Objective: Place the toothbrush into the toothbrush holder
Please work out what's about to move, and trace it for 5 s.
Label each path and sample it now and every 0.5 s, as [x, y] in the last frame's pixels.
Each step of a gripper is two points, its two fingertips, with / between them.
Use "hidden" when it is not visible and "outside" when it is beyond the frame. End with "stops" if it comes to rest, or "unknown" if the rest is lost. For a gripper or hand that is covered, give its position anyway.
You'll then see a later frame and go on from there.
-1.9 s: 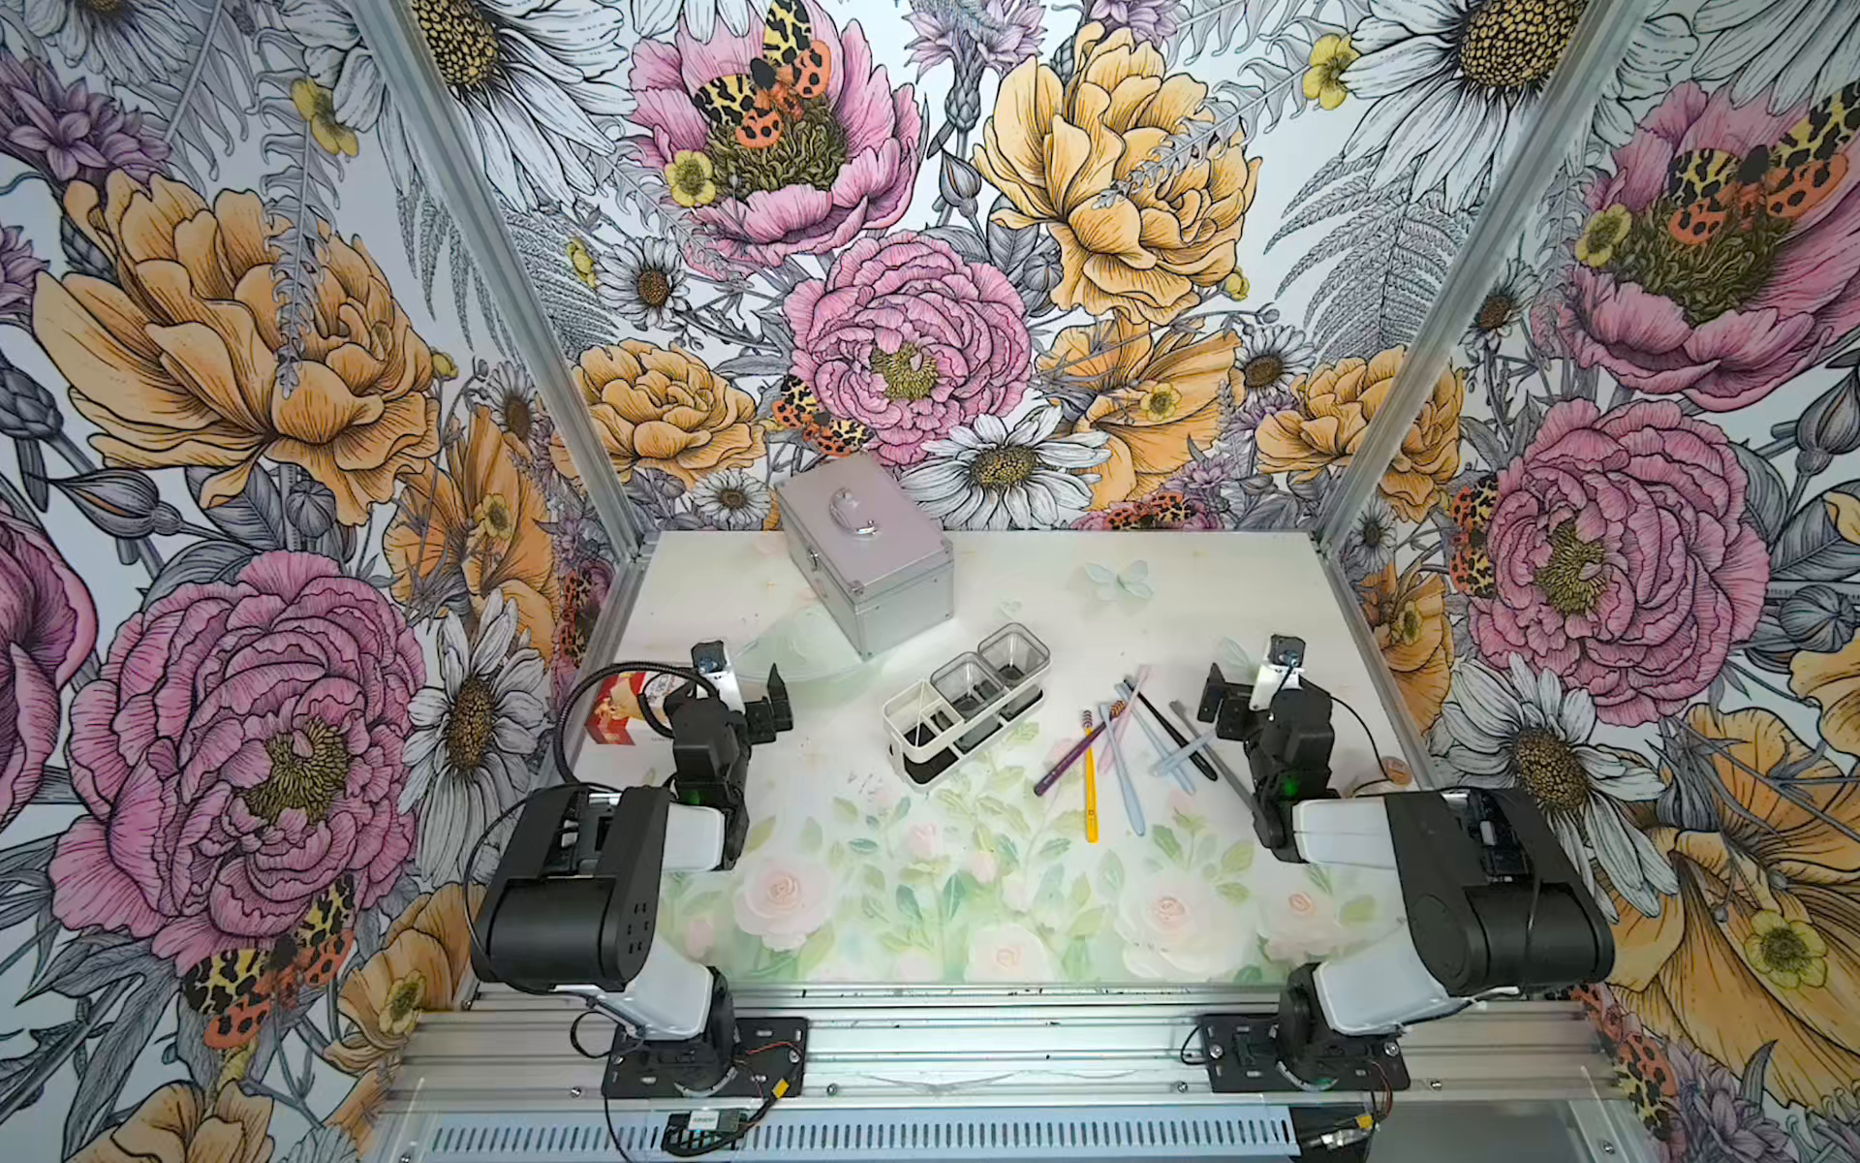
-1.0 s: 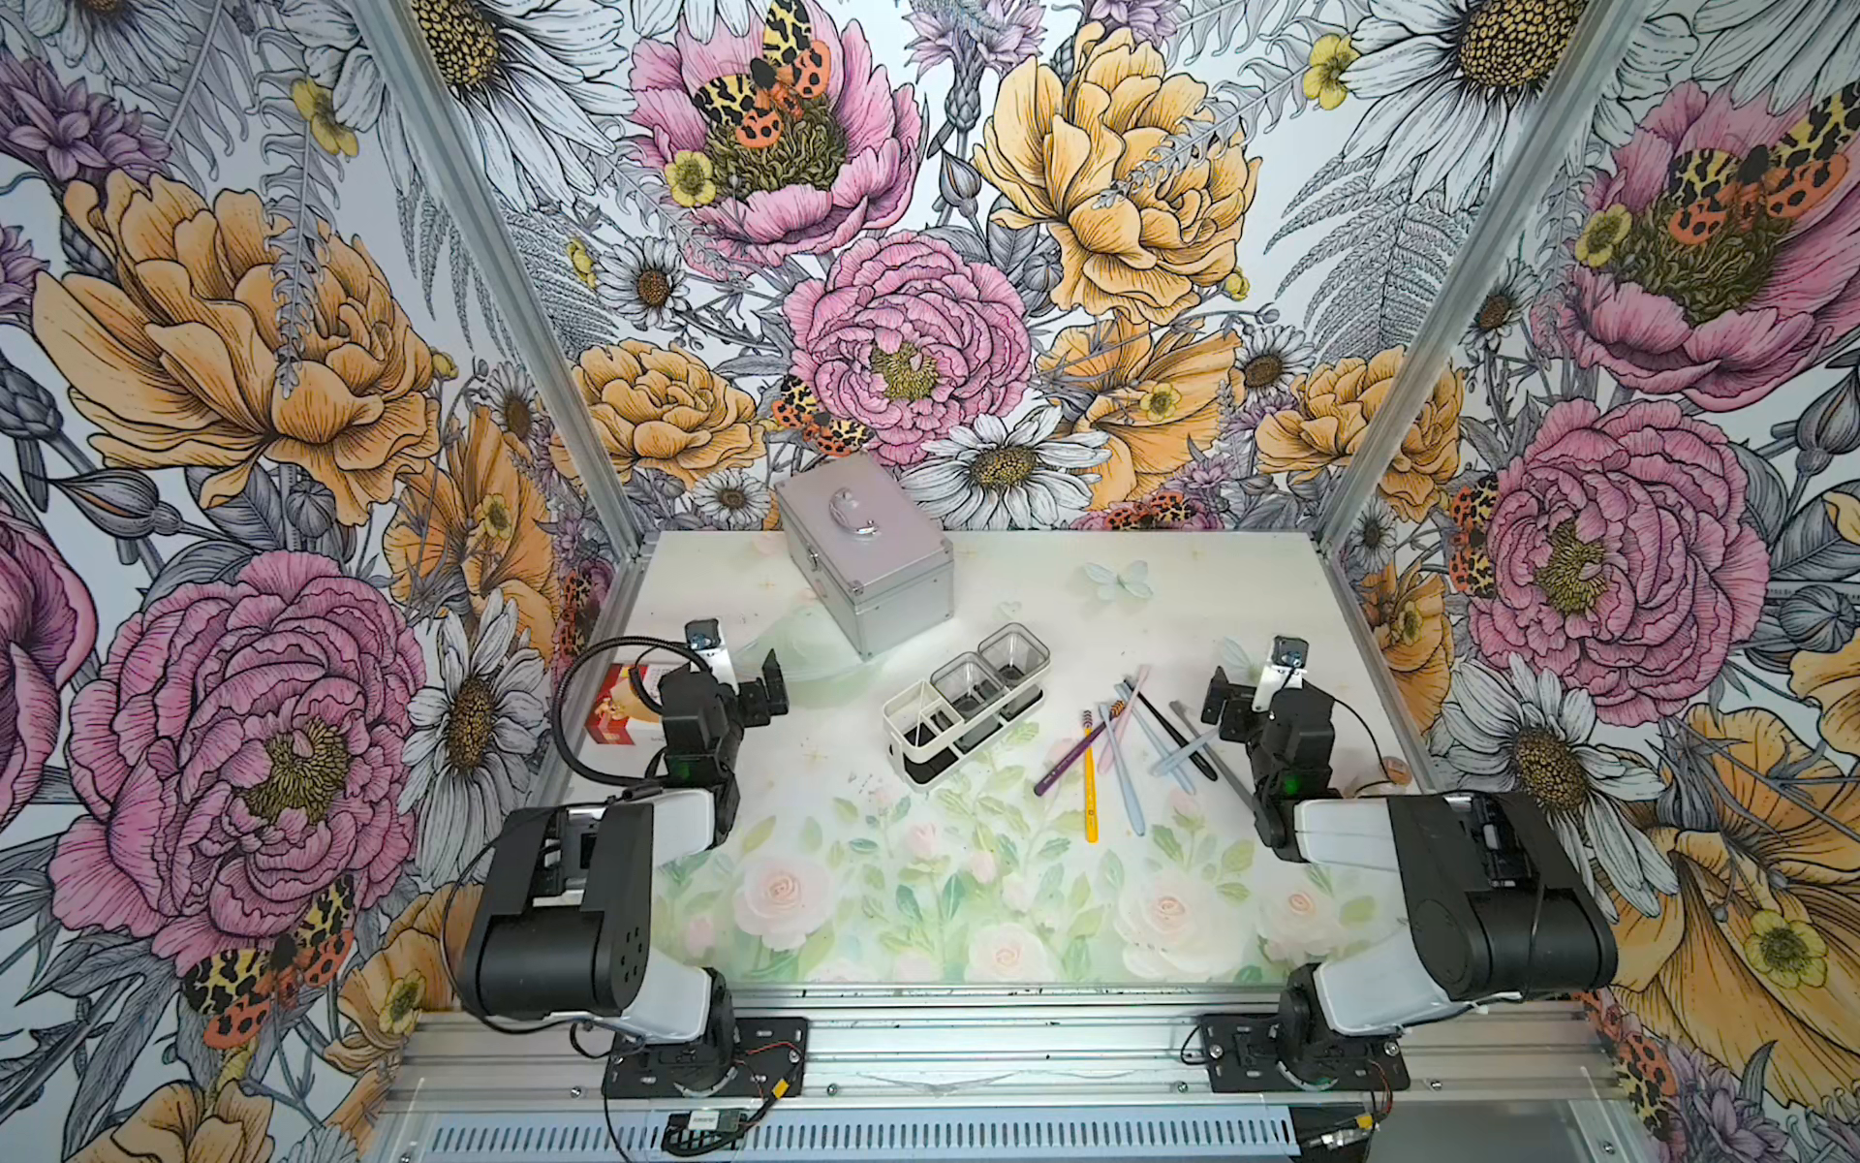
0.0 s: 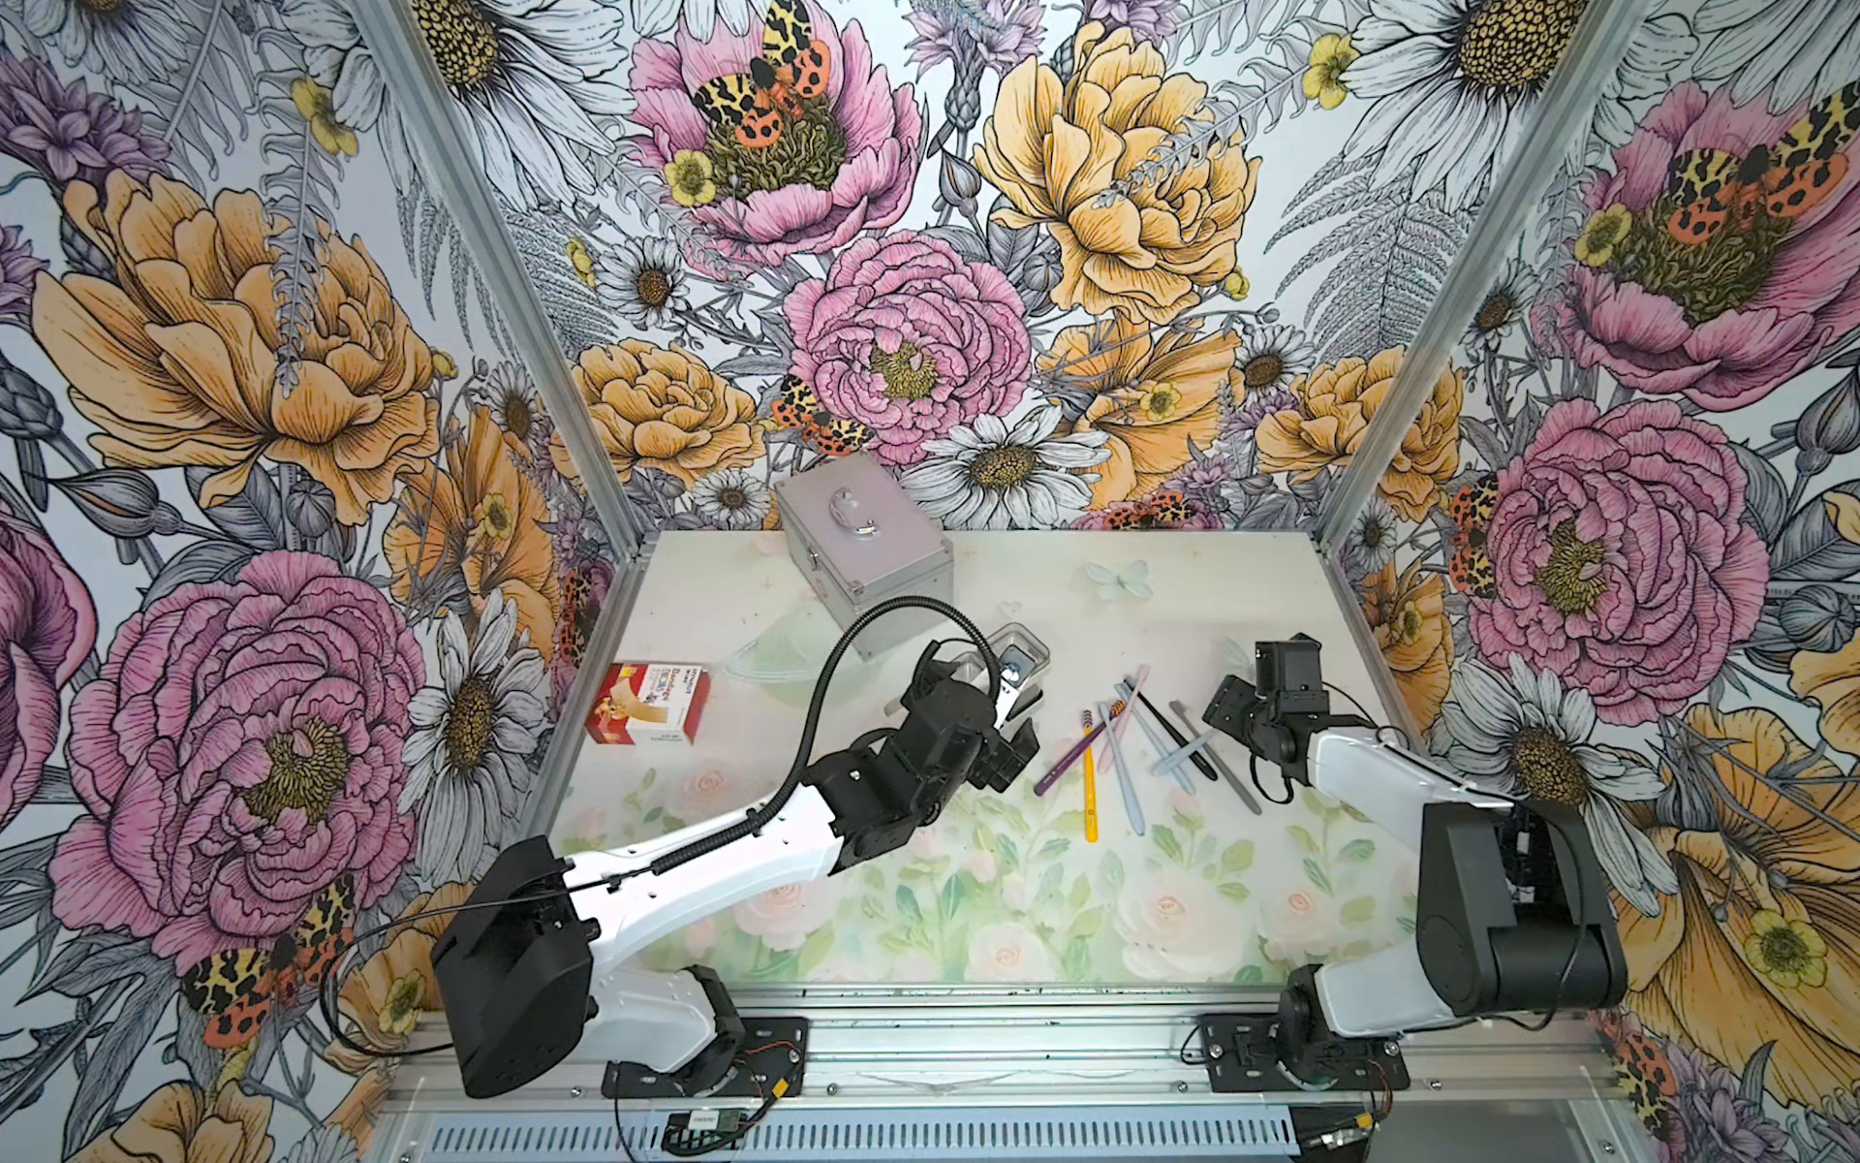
light blue toothbrush: [1194, 744] [1194, 744] [1195, 743] [1200, 729] [1192, 722] [1194, 713] [1197, 702] [1192, 696] [1194, 702] [1188, 712] [1114, 662]
robot's left gripper: [958, 667]/[1023, 720] [965, 663]/[1033, 715] [971, 670]/[1037, 724] [973, 680]/[1038, 733] [1043, 670]/[1107, 723] [1115, 697]/[1171, 739] [1177, 713]/[1208, 732] [1183, 717]/[1186, 719] [1206, 738]/[1210, 740] [1155, 718]/[1180, 737] [990, 683]/[1029, 700]
robot's right gripper: [1217, 701]/[1262, 727] [1209, 715]/[1241, 740] [1216, 707]/[1227, 716] [1215, 700]/[1216, 701] [1195, 672]/[1197, 673] [1203, 647]/[1205, 648] [1206, 651]/[1208, 652] [1199, 658]/[1218, 671] [1206, 662]/[1221, 672] [1215, 665]/[1219, 667] [1096, 599]/[1101, 599]

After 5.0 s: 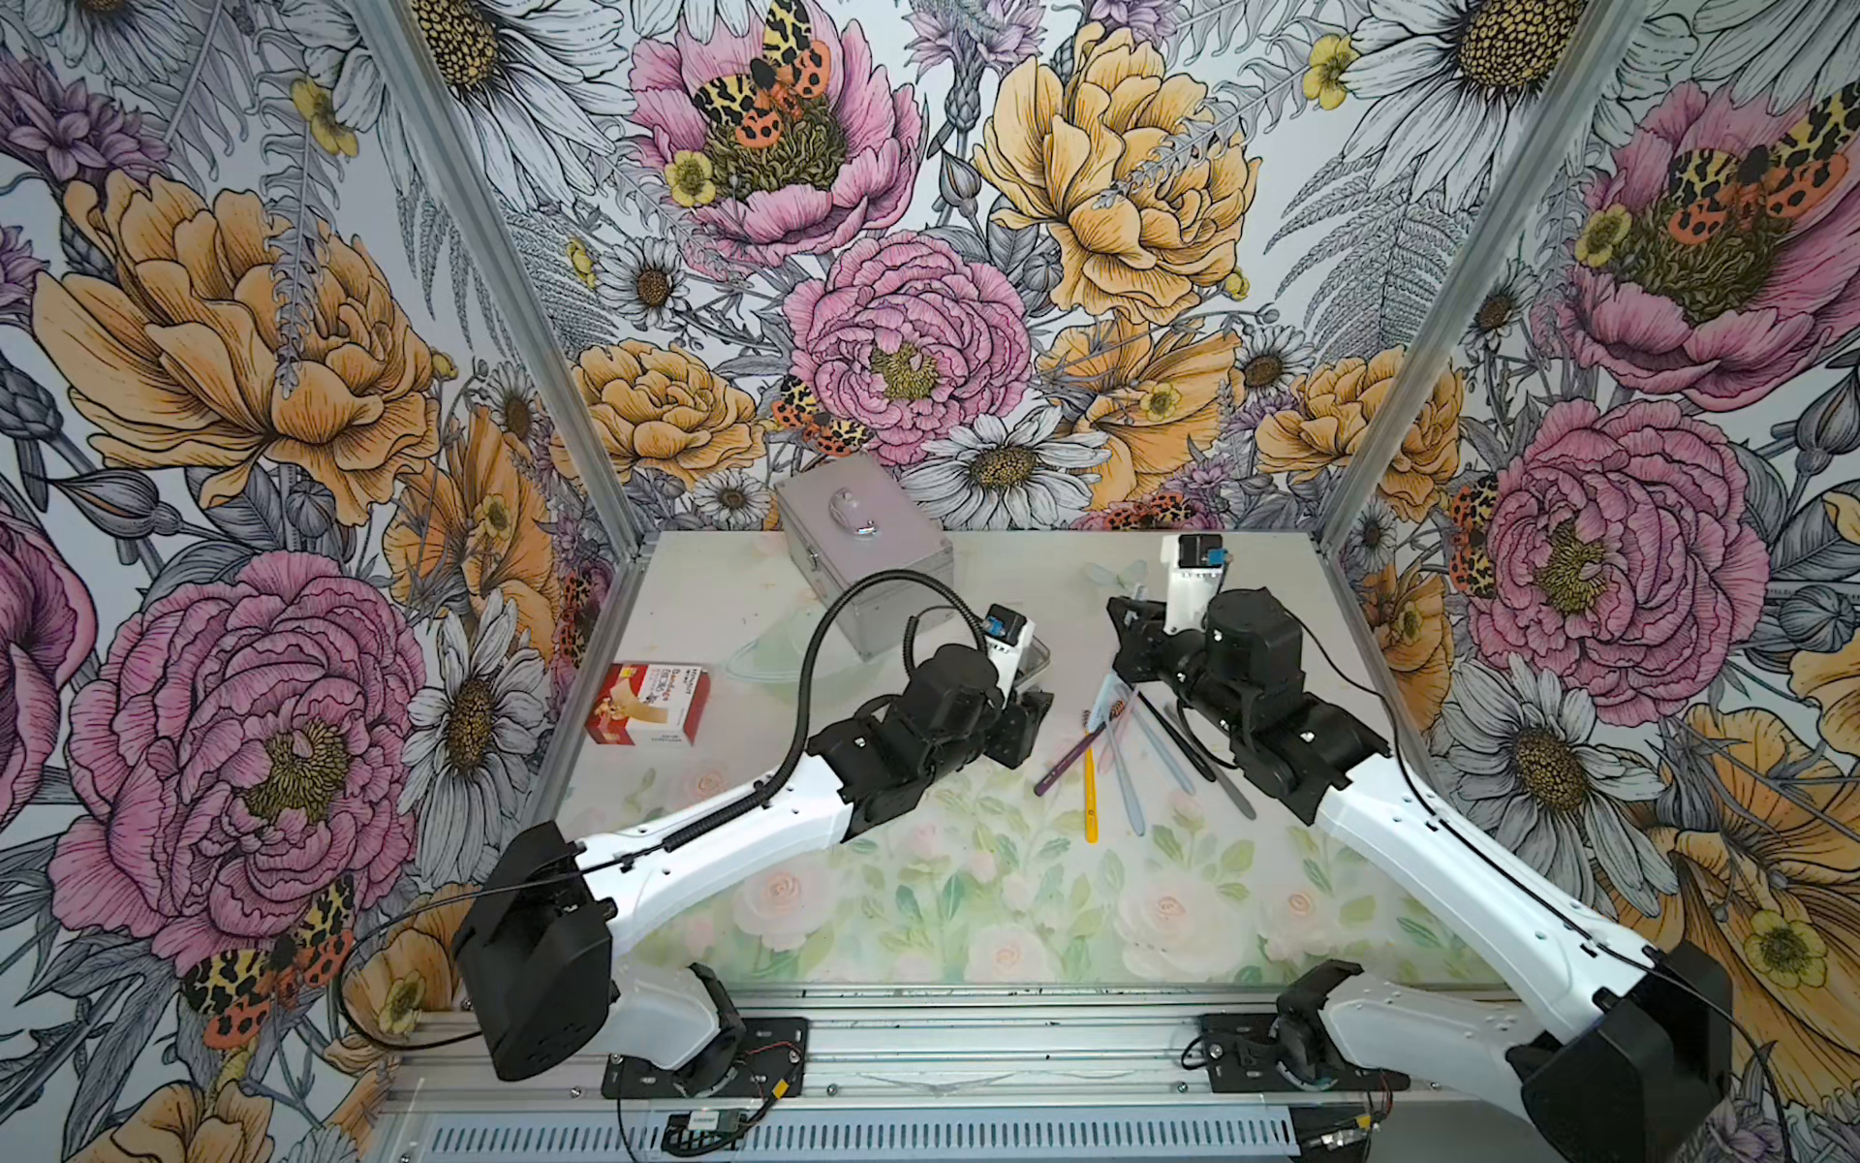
light blue toothbrush: [1122, 663] [1008, 642] [953, 633] [935, 638] [918, 668] [918, 695] stops
robot's left gripper: [1006, 681]/[1045, 699] [868, 696]/[912, 703] [819, 714]/[862, 714] [812, 714]/[856, 713] [816, 719]/[858, 718] [819, 717]/[860, 716] [820, 716]/[864, 716] [835, 716]/[879, 719] [952, 738]/[991, 764] [1016, 733]/[1058, 768] [1017, 756]/[1057, 790]
robot's right gripper: [1109, 602]/[1114, 602] [976, 584]/[981, 582] [923, 566]/[928, 564] [908, 586]/[912, 584] [893, 630]/[898, 628] [900, 659]/[905, 657] [898, 659]/[925, 651] [916, 622]/[969, 609] [1154, 584]/[1208, 600] [1139, 713]/[1169, 716] [1106, 757]/[1129, 757]

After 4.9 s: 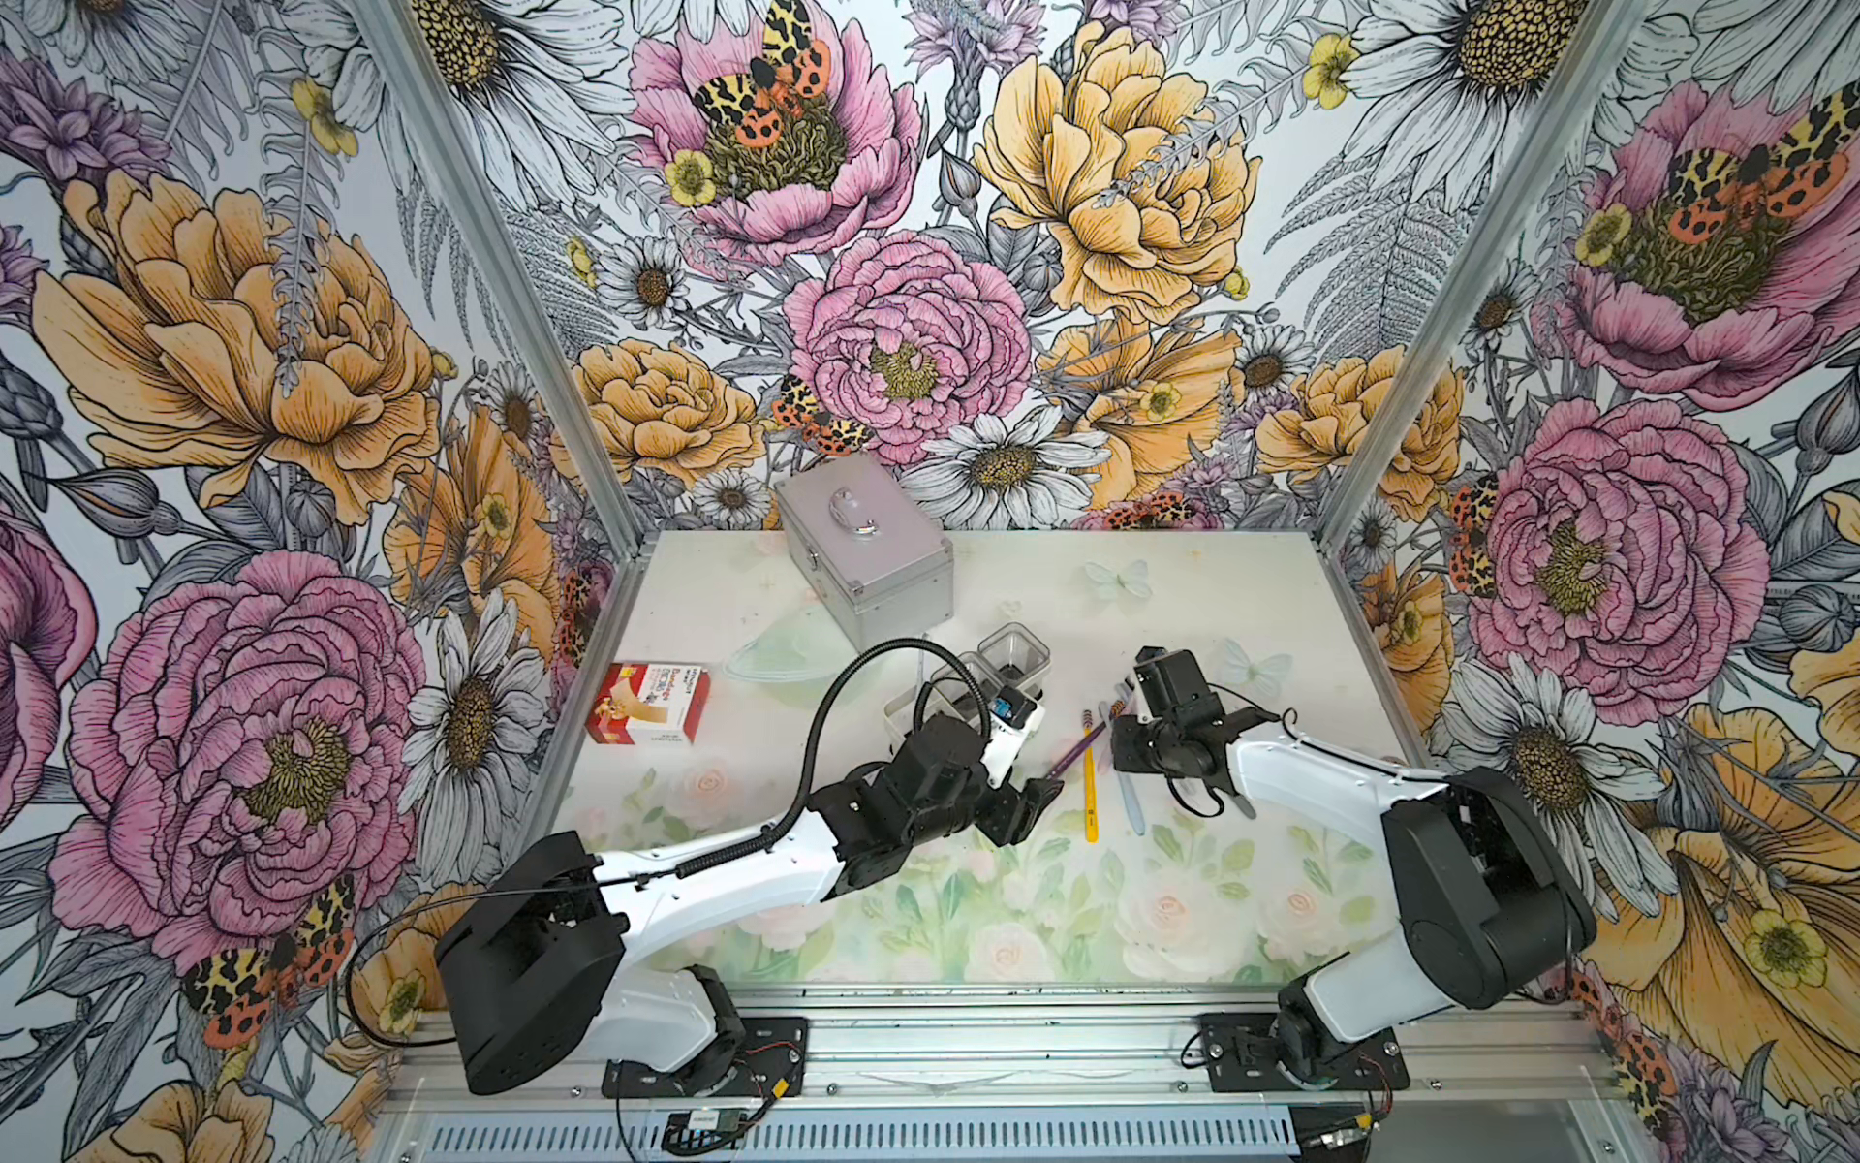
gray-blue toothbrush: [1125, 776] [1118, 772] [1113, 758] [1103, 757] [1097, 763] [1095, 759] [1078, 737] [1020, 691] [956, 657] [926, 671] [912, 681]
robot's left gripper: [1019, 753]/[1059, 788] [1008, 749]/[1049, 781] [993, 738]/[1036, 761] [1035, 703]/[1077, 719] [1065, 713]/[1105, 724] [1097, 705]/[1100, 705] [1087, 689]/[1090, 690] [1050, 626]/[1052, 627] [958, 616]/[960, 617] [923, 605]/[925, 606] [918, 619]/[921, 620]
robot's right gripper: [1111, 745]/[1135, 746] [1107, 767]/[1115, 767] [1101, 752]/[1106, 752] [1092, 756]/[1097, 755] [1085, 756]/[1090, 754] [1086, 755]/[1090, 754] [1082, 749]/[1111, 743] [1105, 750]/[1141, 743] [1116, 752]/[1158, 749] stops

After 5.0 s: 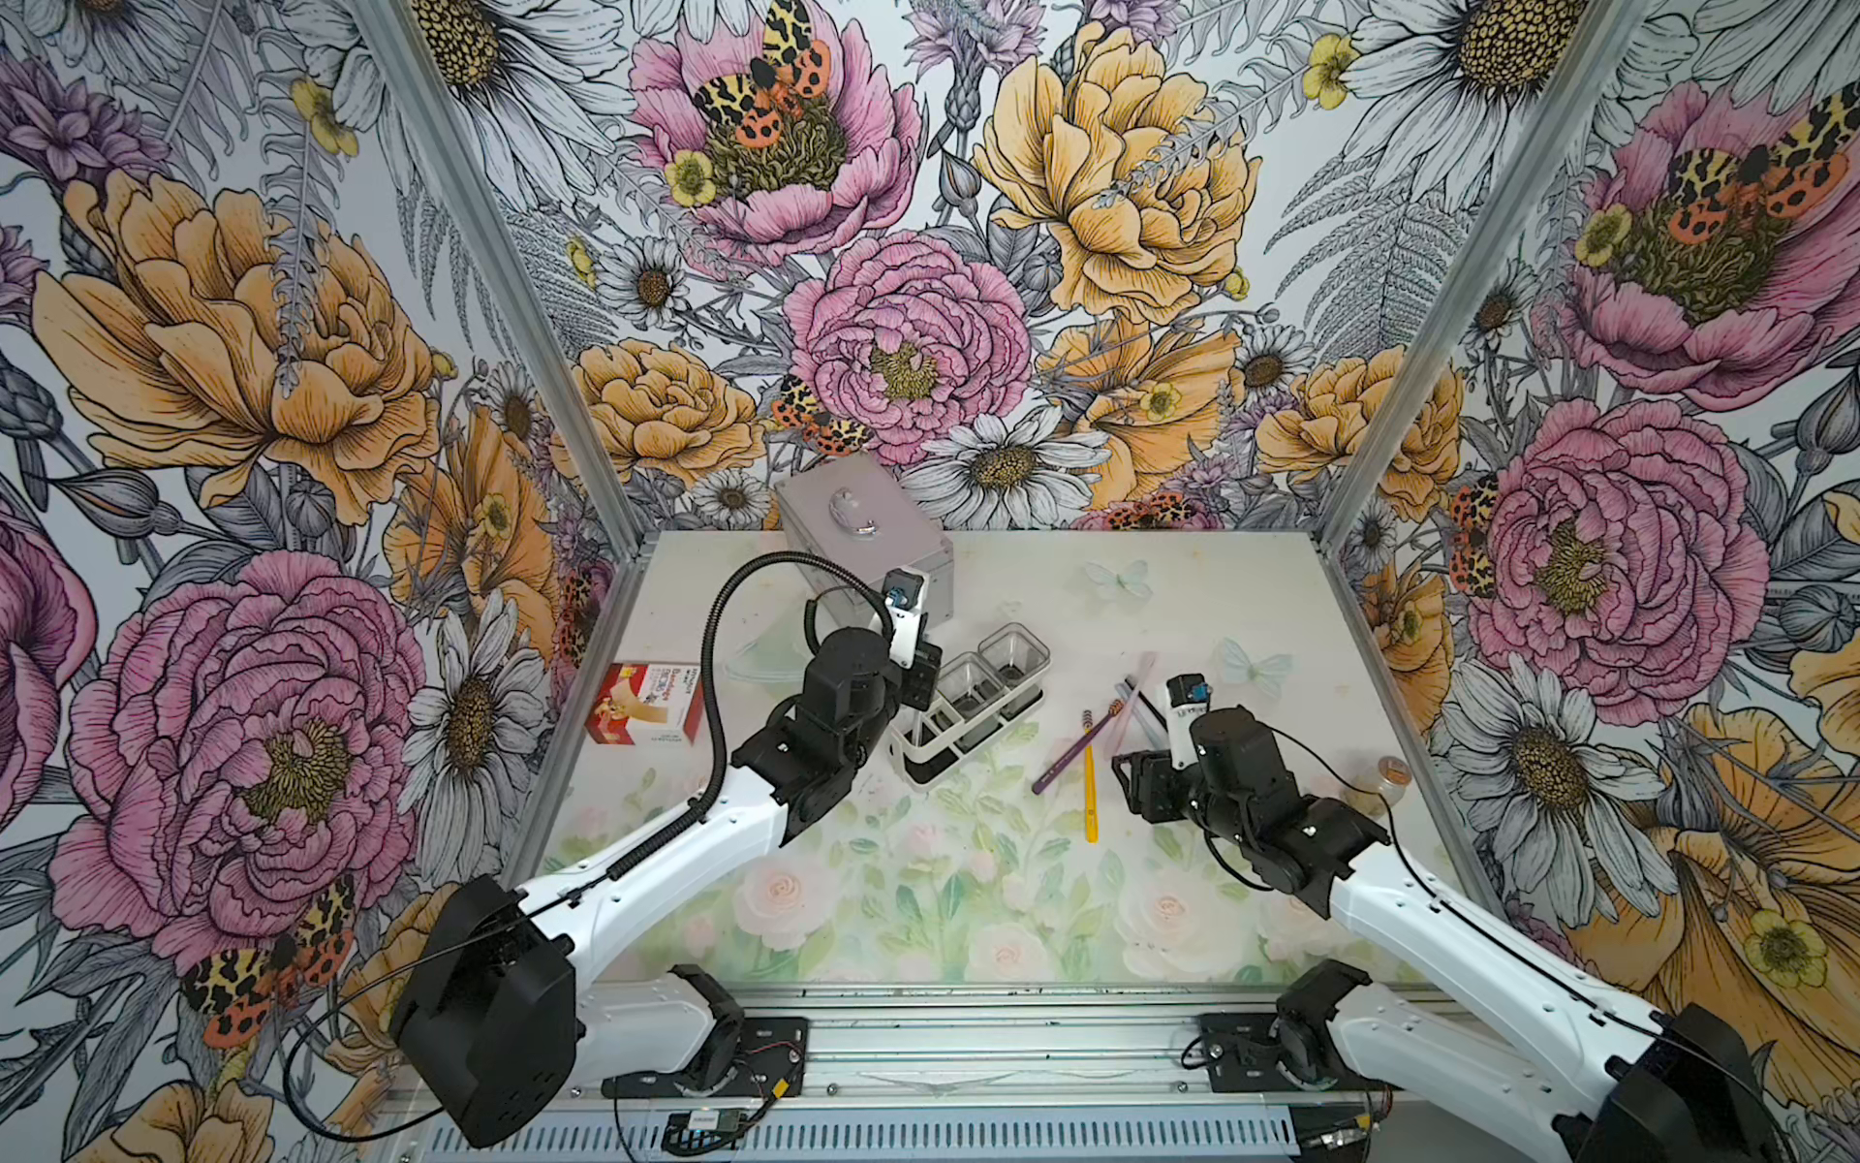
robot's left gripper: [918, 617]/[921, 618] [912, 642]/[915, 643] [917, 652]/[919, 653] [918, 658]/[921, 659] [918, 668]/[920, 668] [897, 670]/[934, 683] [919, 669]/[961, 688] [959, 700]/[1004, 731] stops
robot's right gripper: [1114, 763]/[1156, 759] [1112, 766]/[1154, 762] [1112, 767]/[1154, 763] [1112, 767]/[1154, 763] [1112, 766]/[1154, 762] [1112, 766]/[1155, 762] [1114, 763]/[1157, 762] [1094, 723]/[1123, 729] [1090, 734]/[1110, 740] [1095, 731]/[1112, 737] [1100, 716]/[1117, 725]

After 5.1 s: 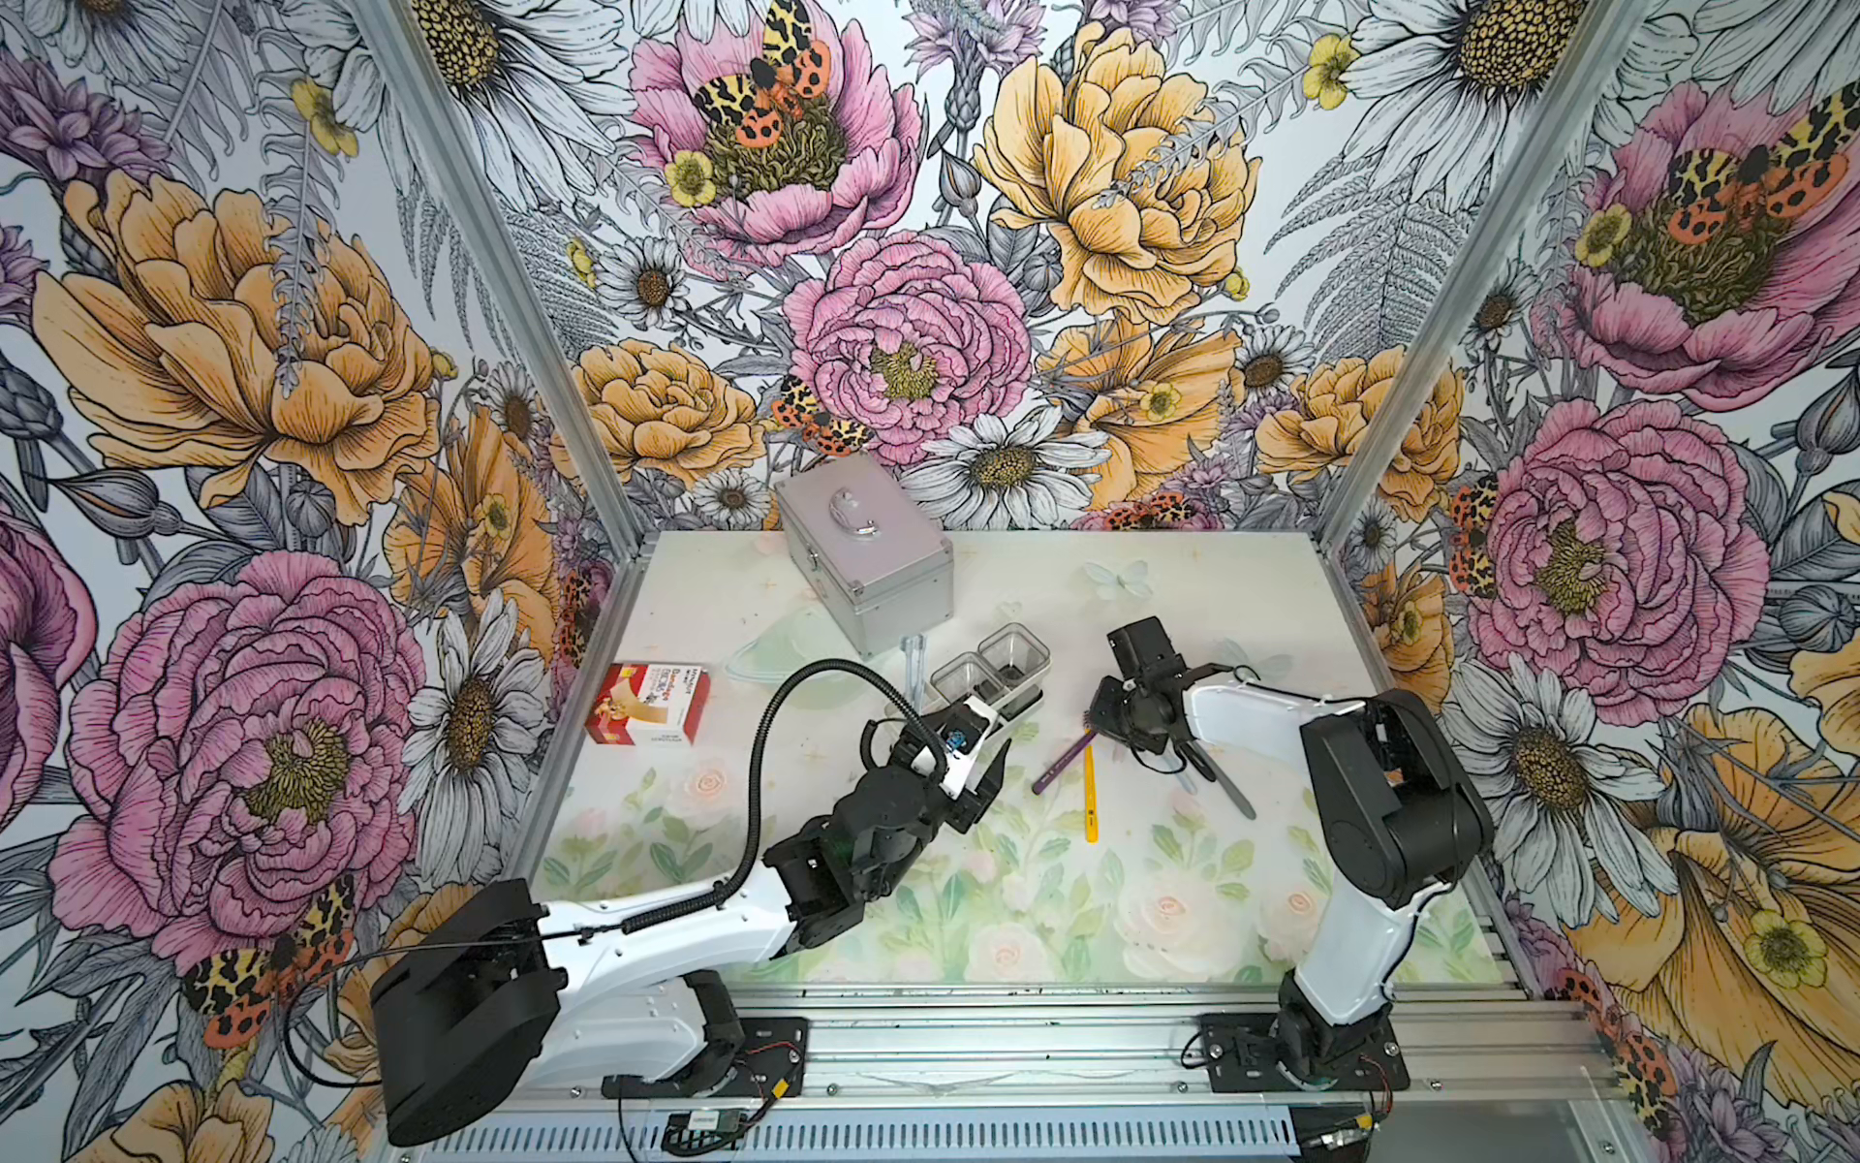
purple toothbrush: [1075, 750] [1085, 744] [1099, 737] [1110, 729] [1115, 720] [1118, 716] [1114, 713] [1111, 719] [1108, 723] [1107, 724] [1082, 705]
robot's left gripper: [959, 707]/[1007, 742] [958, 708]/[1009, 745] [963, 714]/[1014, 753] [1050, 703]/[1097, 745] [1082, 728]/[1126, 769] [1104, 733]/[1132, 757] [1106, 736]/[1113, 741] [1112, 742]/[1119, 748] [1108, 731]/[1132, 751] [1128, 718]/[1134, 723] [1098, 699]/[1105, 704]
robot's right gripper: [1097, 718]/[1114, 726] [1103, 709]/[1105, 710] [1113, 705]/[1115, 706] [1119, 680]/[1122, 680] [1125, 671]/[1128, 672] [1132, 671]/[1135, 672] [1137, 674]/[1139, 675] [1126, 676]/[1138, 680] [1115, 681]/[1119, 682] [1114, 678]/[1117, 679] [1129, 668]/[1171, 682]

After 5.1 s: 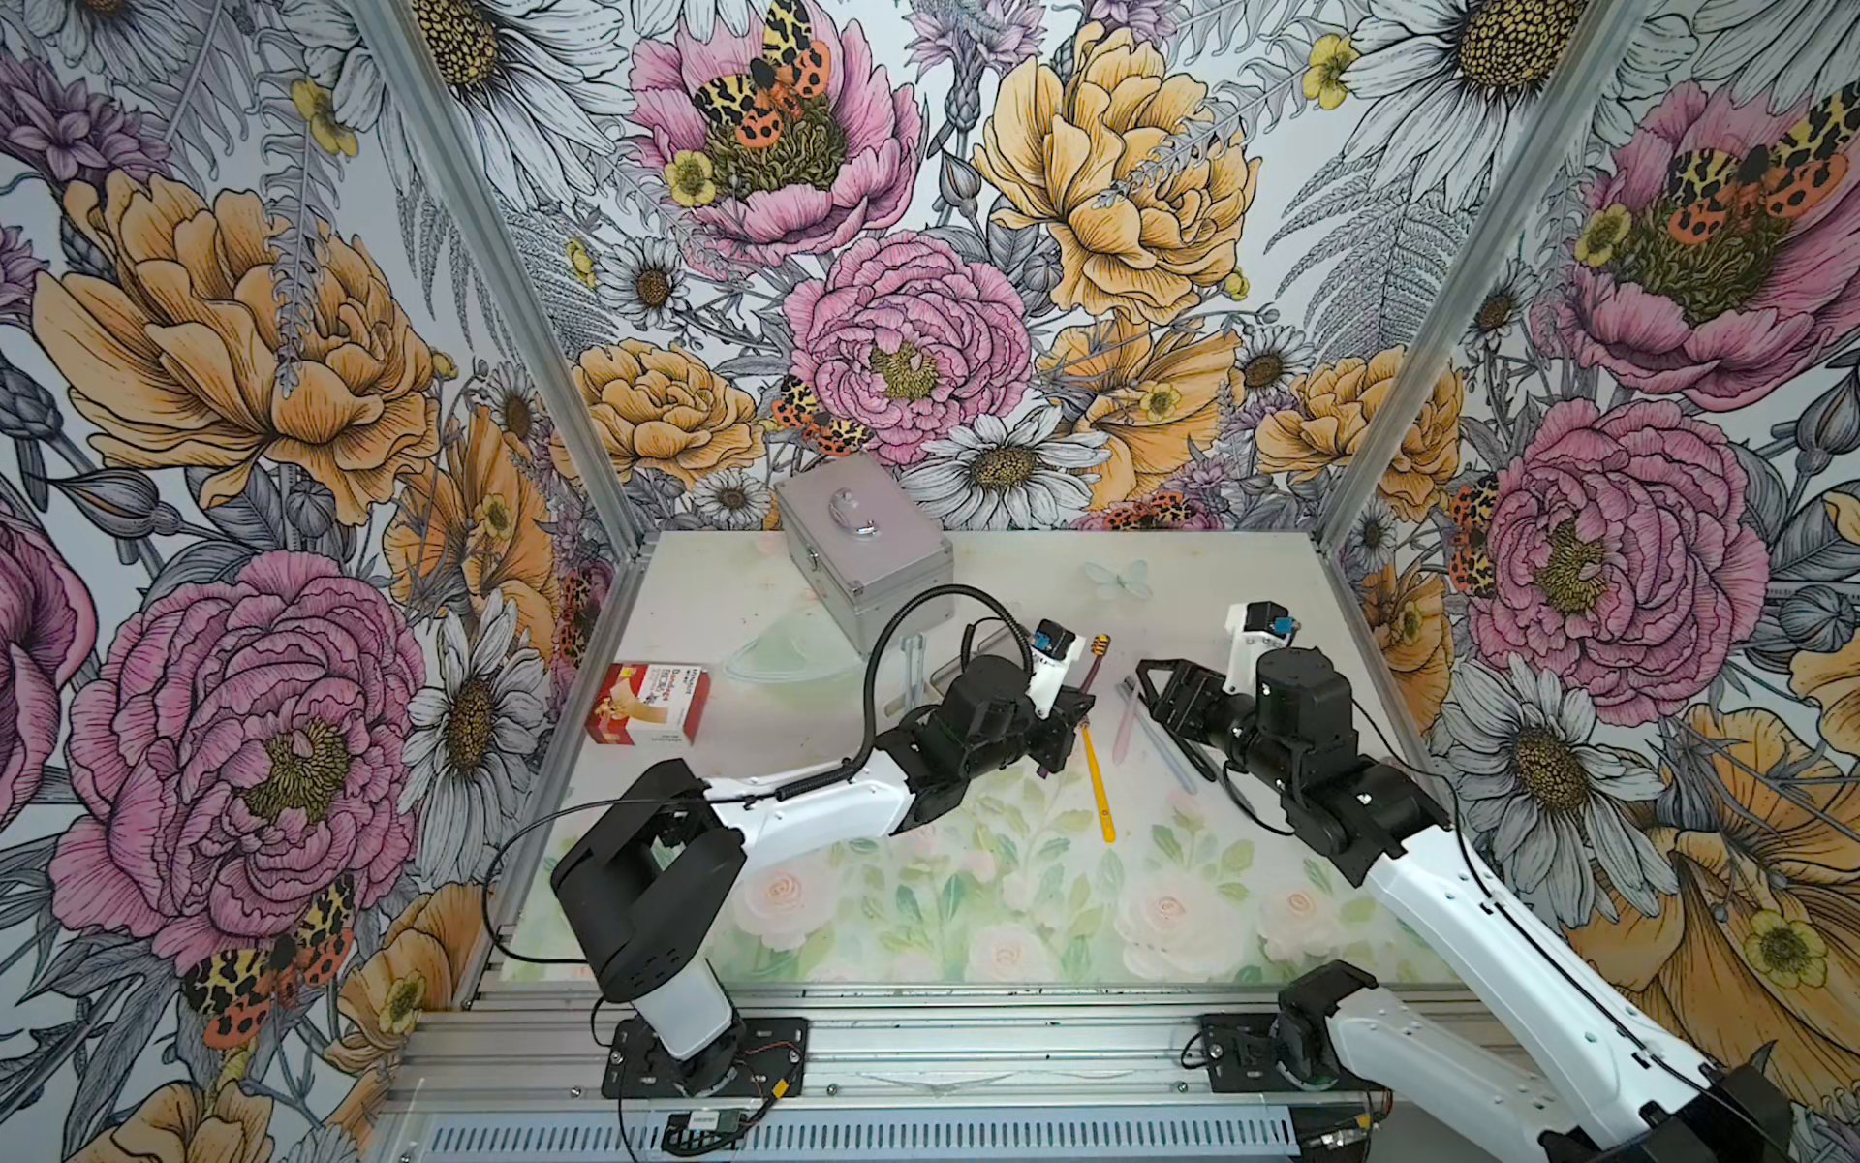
purple toothbrush: [1075, 701] [953, 686] [908, 678] [897, 678] [906, 683] [911, 688] [914, 694] stops
robot's left gripper: [1083, 695]/[1090, 700] [966, 661]/[975, 665] [910, 635]/[919, 637] [894, 648]/[903, 649] [907, 655]/[915, 657] [912, 660]/[920, 661] [918, 663]/[928, 665] [915, 659]/[936, 665] [946, 674]/[1003, 697] [990, 682]/[1043, 714] [997, 717]/[1043, 749]
robot's right gripper: [1139, 667]/[1182, 682] [1143, 686]/[1187, 701] [1138, 690]/[1182, 703] [1138, 697]/[1182, 710] [1136, 700]/[1180, 712] [1132, 704]/[1177, 716] [1132, 704]/[1177, 717] [1132, 704]/[1177, 716] [1131, 709]/[1176, 722] [1132, 708]/[1159, 716] [1119, 702]/[1144, 709]

